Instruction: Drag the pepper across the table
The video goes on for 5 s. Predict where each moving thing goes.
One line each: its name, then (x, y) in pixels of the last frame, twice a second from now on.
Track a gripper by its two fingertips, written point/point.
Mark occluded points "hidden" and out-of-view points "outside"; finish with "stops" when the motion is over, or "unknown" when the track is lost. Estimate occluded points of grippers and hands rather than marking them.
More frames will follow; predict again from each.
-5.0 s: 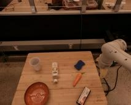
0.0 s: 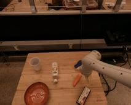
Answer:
robot's right gripper: (88, 81)/(76, 71) (87, 82)/(75, 72) (86, 82)/(74, 73) (85, 82)/(74, 73) (85, 83)/(73, 74) (84, 83)/(73, 74) (84, 83)/(72, 74) (84, 83)/(72, 75) (83, 83)/(72, 75) stops

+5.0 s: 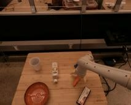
orange carrot-shaped pepper: (78, 79) (77, 79) (77, 79) (76, 79) (75, 78) (75, 78) (74, 78) (74, 78) (73, 78) (73, 77) (72, 77)
robot's right gripper: (83, 82)/(71, 75) (83, 82)/(71, 74) (82, 82)/(71, 74) (82, 81)/(71, 75) (80, 80)/(72, 75) (76, 78)/(74, 77) (75, 77)/(74, 76) (74, 76)/(73, 75) (73, 76)/(72, 75) (73, 76)/(71, 75) (72, 75)/(71, 75)

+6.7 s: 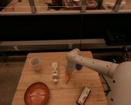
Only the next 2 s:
orange carrot-shaped pepper: (68, 76) (66, 76) (65, 78) (65, 80) (66, 82)
robot's right gripper: (68, 75)/(66, 74) (65, 74)/(64, 73) (63, 75)/(62, 74) (62, 77)/(61, 77) (65, 79)/(64, 79)

